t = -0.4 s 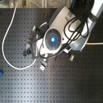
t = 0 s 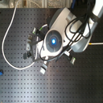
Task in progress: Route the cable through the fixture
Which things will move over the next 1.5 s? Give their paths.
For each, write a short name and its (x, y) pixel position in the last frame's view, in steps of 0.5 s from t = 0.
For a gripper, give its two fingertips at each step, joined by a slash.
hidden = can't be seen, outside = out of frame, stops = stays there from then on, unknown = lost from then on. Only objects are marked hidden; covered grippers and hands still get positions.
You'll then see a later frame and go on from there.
robot's right gripper: (53, 47)/(54, 47) (57, 48)/(58, 48) (59, 47)/(59, 47) (57, 46)/(58, 45)

